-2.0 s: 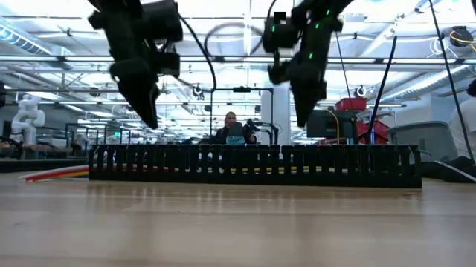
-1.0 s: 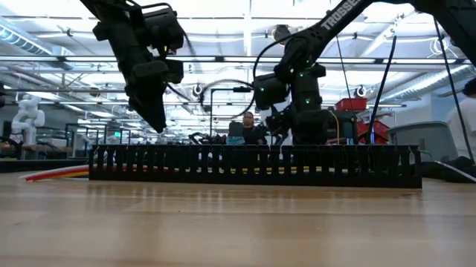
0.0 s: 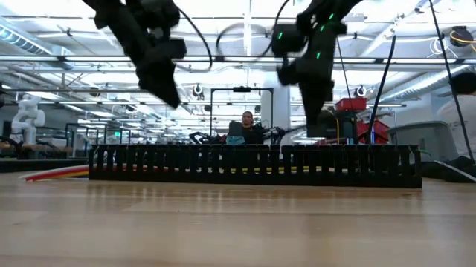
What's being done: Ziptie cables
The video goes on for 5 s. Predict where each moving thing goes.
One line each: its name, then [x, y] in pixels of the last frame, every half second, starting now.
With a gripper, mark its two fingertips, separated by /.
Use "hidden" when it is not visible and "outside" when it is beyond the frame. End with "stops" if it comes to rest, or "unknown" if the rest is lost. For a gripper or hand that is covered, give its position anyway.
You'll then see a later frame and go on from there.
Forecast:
long black duct cover: [260, 142] [268, 109] [261, 91] [250, 87] [245, 86] hidden hidden hidden hidden [285, 125] [270, 101]
robot's left gripper: [175, 106]/[179, 102] [177, 82]/[177, 70] [200, 91]/[199, 73] [213, 107]/[213, 89] [212, 106]/[210, 84] [212, 107]/[210, 86] [208, 115]/[208, 104] [197, 103]/[194, 99] [197, 103]/[194, 100] [220, 81]/[220, 77] [217, 94]/[214, 81]
robot's right gripper: [310, 126]/[310, 126] [307, 84]/[307, 84] [294, 58]/[294, 58] [283, 48]/[283, 48] [278, 44]/[278, 44] [292, 58]/[292, 58] [296, 140]/[296, 141] [301, 191]/[302, 189] [308, 191]/[308, 191] [320, 102]/[320, 102] [300, 76]/[300, 76]

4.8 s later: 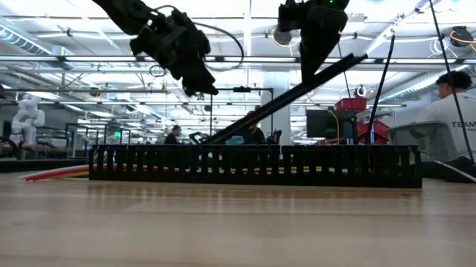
long black duct cover: [277, 104] [259, 97] [249, 93] hidden hidden hidden hidden hidden hidden [238, 153] [233, 151]
robot's left gripper: [215, 91]/[213, 80] [217, 103]/[214, 89] [218, 117]/[215, 104] [200, 153]/[197, 151] [188, 187]/[188, 188] [189, 162]/[189, 162] [190, 158]/[187, 156] [188, 189]/[187, 190] [188, 163]/[188, 163] [176, 136]/[176, 136] [170, 133]/[170, 133]
robot's right gripper: [304, 81]/[304, 81] [286, 60]/[286, 60] [274, 44]/[274, 44] [274, 44]/[274, 44] [275, 44]/[275, 44] [274, 42]/[274, 42] [270, 39]/[270, 39] [270, 39]/[270, 39] [272, 41]/[272, 41] [293, 77]/[293, 77] [297, 119]/[298, 119]

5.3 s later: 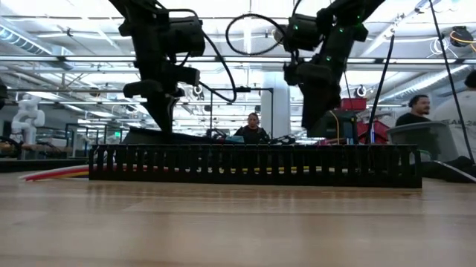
long black duct cover: [229, 150] [228, 145] [231, 144] hidden hidden [238, 95] [246, 93] [254, 71] [251, 54] [239, 40] hidden
robot's left gripper: [167, 133]/[167, 133] [169, 126]/[169, 126] [170, 124]/[170, 124] [171, 122]/[171, 122] [179, 103]/[179, 103] [180, 61]/[180, 61] [177, 61]/[177, 61] [168, 58]/[168, 58] [149, 64]/[149, 64] [152, 68]/[152, 68] [151, 40]/[152, 38]
robot's right gripper: [303, 127]/[308, 131] [307, 132]/[309, 139] [312, 150]/[313, 160] [312, 155]/[312, 157] [324, 154]/[324, 154] [305, 98]/[305, 98] [315, 92]/[315, 92] [319, 74]/[319, 74] [316, 62]/[316, 62] [313, 55]/[313, 55] [294, 46]/[295, 48]

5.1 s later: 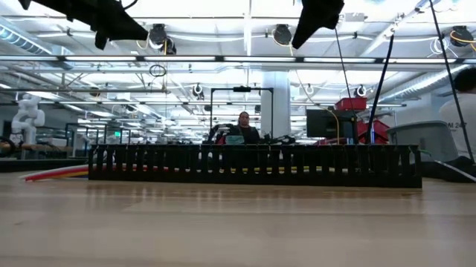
robot's left gripper: [149, 40]/[150, 38] [141, 53]/[143, 50] [137, 78]/[138, 76] [144, 70]/[146, 67] stops
robot's right gripper: [293, 46]/[294, 47] [278, 90]/[280, 92] [285, 127]/[290, 132] [215, 137]/[219, 138] [189, 147]/[192, 149] [184, 157]/[188, 156] [197, 168]/[198, 168] [189, 158]/[193, 158] [192, 170]/[195, 168] [197, 164]/[200, 166] [194, 165]/[196, 166]

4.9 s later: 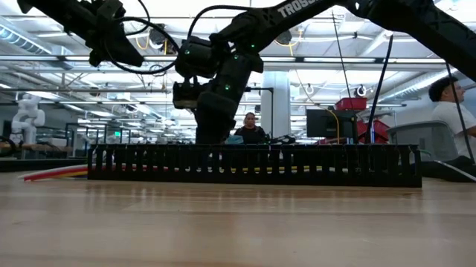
black slotted cable duct: [255, 165] [255, 165] [255, 165] [255, 165] [255, 165] [255, 165] [252, 165] [238, 165] stops
bundle of coloured cables: [197, 171] [197, 171] [197, 171] [197, 171] [197, 171] [197, 171] [194, 171] [180, 171] stops
black zip tie: [376, 101] [376, 101] [376, 101] [376, 101] [376, 101] [376, 101] [373, 101] [362, 101] stops
robot's right gripper: [196, 164]/[198, 166] [197, 169]/[199, 168] [208, 192]/[209, 187] [222, 182]/[224, 179] [246, 152]/[249, 152] [257, 113]/[257, 113] [291, 148]/[291, 150] [248, 157]/[252, 159] [231, 158]/[236, 161] [231, 171]/[238, 171] [218, 125]/[226, 126]

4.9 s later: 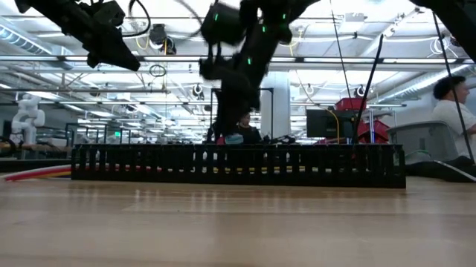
black slotted cable duct: [239, 165] [239, 165] [239, 165] [239, 165] [239, 165] [239, 165] [251, 165] [242, 165] stops
bundle of coloured cables: [180, 171] [180, 171] [180, 171] [180, 171] [180, 171] [180, 171] [190, 171] [195, 169] [201, 168] stops
black zip tie: [364, 101] [364, 101] [364, 101] [364, 101] [364, 101] [364, 99] [375, 100] [352, 94] [330, 90] [323, 89] [323, 89]
robot's left gripper: [139, 72]/[141, 69] [154, 77]/[154, 74] [159, 99]/[156, 97] [154, 150]/[154, 150] [158, 85]/[158, 85] [123, 142]/[123, 142] [139, 163]/[139, 163] [152, 161]/[152, 161] [187, 137]/[187, 137] [144, 118]/[144, 118] [137, 168]/[137, 168]
robot's right gripper: [218, 138]/[226, 139] [280, 101]/[281, 101] [367, 76]/[367, 76] [471, 103]/[471, 103] [367, 128]/[367, 128] [320, 132]/[320, 132] [344, 154]/[344, 154] [342, 150]/[342, 150] [296, 131]/[296, 131] [285, 131]/[285, 131] [282, 134]/[282, 134]

